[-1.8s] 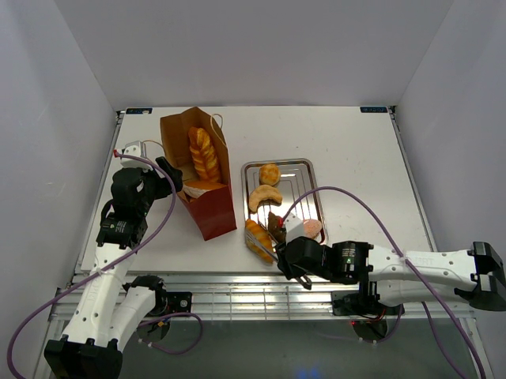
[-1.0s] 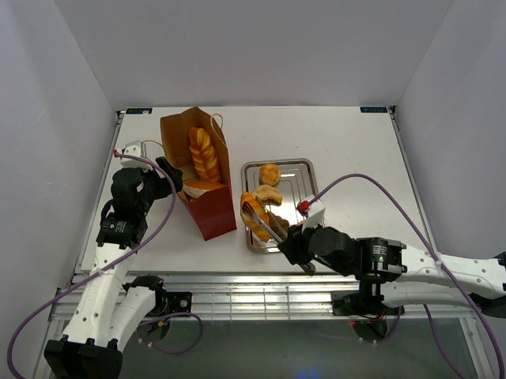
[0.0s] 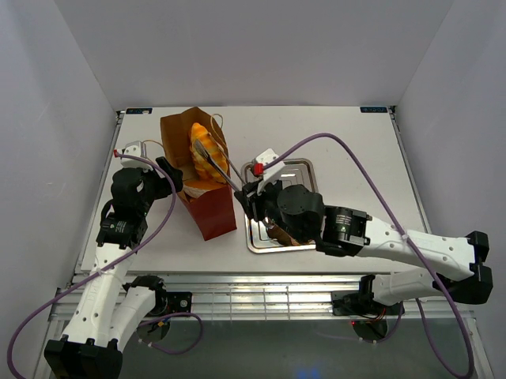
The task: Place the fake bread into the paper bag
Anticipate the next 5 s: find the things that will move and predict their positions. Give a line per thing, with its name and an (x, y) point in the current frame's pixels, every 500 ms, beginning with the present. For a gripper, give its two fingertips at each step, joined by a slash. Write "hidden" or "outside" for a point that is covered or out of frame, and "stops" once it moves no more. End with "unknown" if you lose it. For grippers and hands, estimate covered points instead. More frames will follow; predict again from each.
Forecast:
striped orange bread roll: (208, 153) (206, 158) (206, 162) (210, 163) (212, 177) (214, 186) stops
metal tongs: (236, 184) (234, 184) (235, 187) (237, 190) (244, 189) (250, 189) (262, 190) (282, 203) (295, 214) (297, 221) (296, 223)
robot's right gripper: (236, 191)/(244, 185) (234, 186)/(242, 180) (233, 201)/(245, 191) (236, 203)/(249, 192) (239, 198)/(254, 187) (243, 203)/(258, 193) (255, 201)/(270, 192) (279, 213)/(293, 206) (290, 222)/(303, 218) (293, 228)/(304, 225) (292, 230)/(303, 228)

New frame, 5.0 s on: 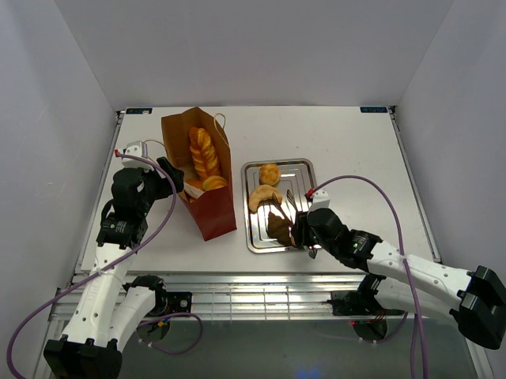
pale crescent bread: (264, 196) (263, 193) (260, 195) (257, 186) (252, 172) (245, 162) (237, 164) (237, 166) (235, 168) (235, 168) (230, 169)
metal tongs: (296, 223) (293, 222) (292, 223) (294, 214) (294, 203) (293, 195) (290, 197) (293, 197) (294, 198) (294, 197) (289, 195)
robot's right gripper: (292, 230)/(303, 228) (290, 229)/(300, 226) (290, 229)/(295, 228) (293, 220)/(297, 219) (297, 213)/(301, 212) (293, 201)/(297, 199) (290, 206)/(293, 203) (295, 206)/(298, 204) (296, 208)/(299, 205) (297, 204)/(300, 202) (291, 206)/(294, 203)

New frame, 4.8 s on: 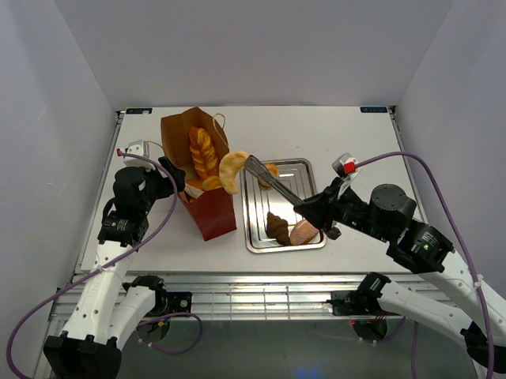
pale crescent bread: (232, 170) (226, 168) (217, 161) (209, 160) (209, 173) (202, 185) (196, 189) stops
metal tongs: (292, 197) (282, 190) (275, 183) (268, 182) (264, 189) (262, 194) (268, 193) (284, 197) (301, 206) (297, 216) (288, 206)
robot's right gripper: (294, 206)/(296, 203) (285, 202)/(288, 199) (277, 192)/(279, 189) (269, 188)/(272, 185) (265, 203)/(269, 199) (262, 204)/(269, 198) (264, 207)/(270, 200) (281, 200)/(289, 195) (295, 215)/(306, 212) (292, 223)/(308, 220) (281, 203)/(299, 199)

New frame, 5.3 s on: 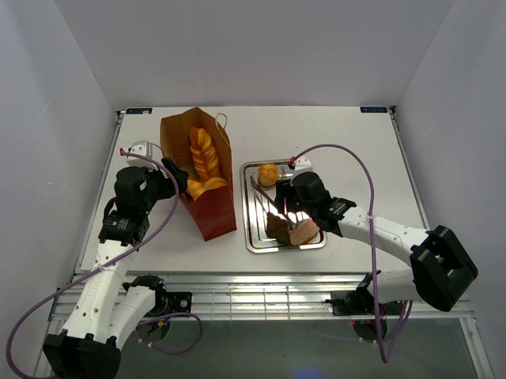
round golden bun: (268, 174) (268, 174) (268, 174) (267, 174) (267, 166) (266, 154) (259, 145) (225, 151) (208, 169) (206, 170) hidden
metal tongs: (282, 200) (284, 199) (284, 199) (283, 199) (284, 193) (287, 184) (287, 178) (264, 183) (248, 191) stops
robot's right gripper: (276, 200)/(293, 196) (273, 202)/(292, 196) (271, 208)/(293, 201) (277, 208)/(290, 203) (280, 202)/(290, 199) (285, 188)/(295, 185) (285, 185)/(295, 181) (265, 193)/(272, 185) (248, 203)/(255, 195) (245, 206)/(255, 195) (242, 205)/(253, 193)

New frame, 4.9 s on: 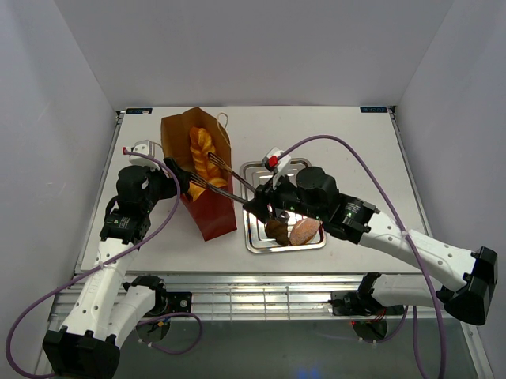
metal tongs: (244, 191) (248, 186) (270, 177) (311, 185) (335, 194) (342, 202) stops
robot's left gripper: (168, 177)/(189, 173) (168, 177)/(189, 173) (168, 177)/(189, 173) (168, 177)/(189, 173) (168, 177)/(189, 173) (169, 177)/(190, 173) (169, 177)/(190, 173) (169, 177)/(191, 174) (168, 176)/(191, 172) (161, 170)/(185, 165) (144, 169)/(170, 163)
robot's right gripper: (243, 206)/(254, 194) (246, 199)/(254, 190) (268, 187)/(273, 184) (309, 192)/(318, 191) (333, 200)/(345, 202) (335, 206)/(350, 209) (332, 209)/(350, 213) (329, 209)/(350, 214) (327, 204)/(350, 209) (324, 192)/(347, 195) (319, 178)/(342, 178)

